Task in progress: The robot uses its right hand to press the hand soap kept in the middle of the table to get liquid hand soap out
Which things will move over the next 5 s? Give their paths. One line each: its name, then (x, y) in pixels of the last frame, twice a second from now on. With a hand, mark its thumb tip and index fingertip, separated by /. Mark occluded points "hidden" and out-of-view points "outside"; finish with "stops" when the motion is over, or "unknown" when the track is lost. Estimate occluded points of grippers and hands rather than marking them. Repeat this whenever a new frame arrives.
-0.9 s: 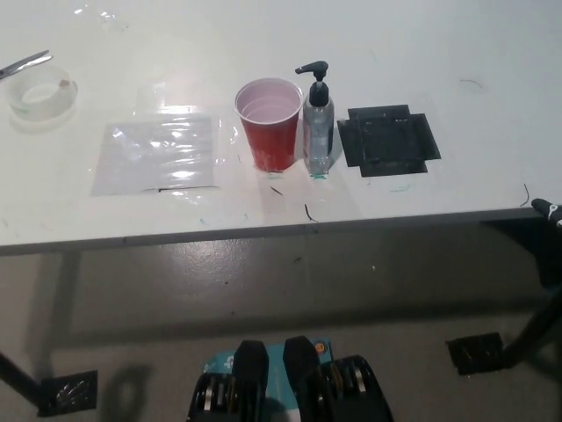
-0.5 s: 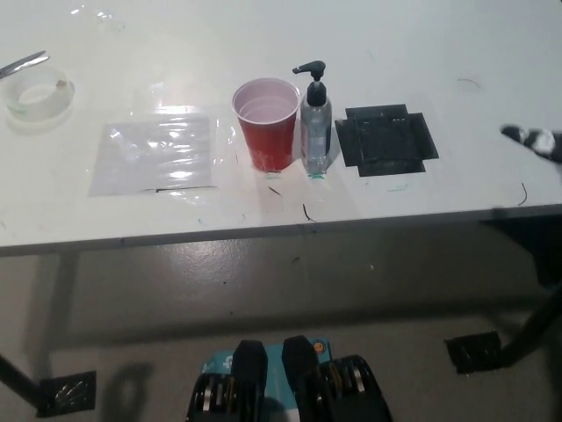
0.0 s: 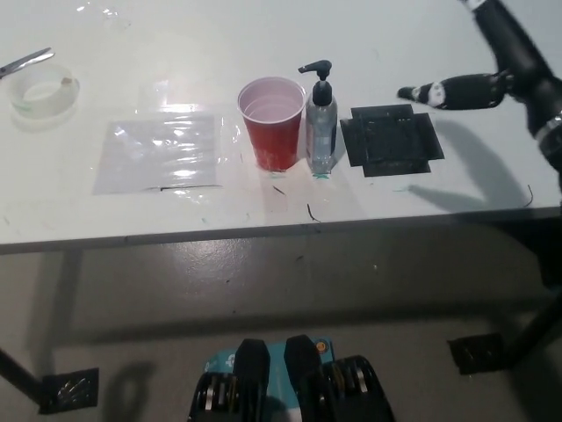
right black robot hand: (399, 93)/(430, 0) (353, 111)/(350, 0) (322, 111)/(299, 0) (292, 125)/(260, 18) (296, 148)/(254, 53) (295, 152)/(252, 60) (287, 160)/(243, 66) (301, 162)/(250, 75) (306, 161)/(253, 76) (295, 162)/(245, 74) (302, 161)/(252, 76)

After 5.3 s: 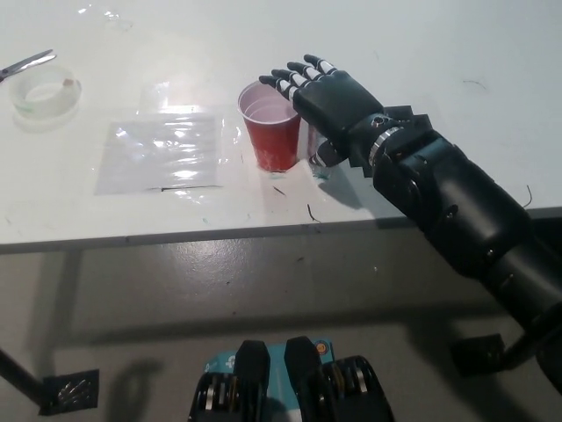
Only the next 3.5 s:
right black robot hand: (310, 161)/(260, 78) (305, 161)/(256, 79) (302, 161)/(256, 77) (300, 161)/(258, 76) (302, 160)/(261, 74) (314, 150)/(269, 64) (320, 111)/(270, 15) (396, 108)/(363, 1)

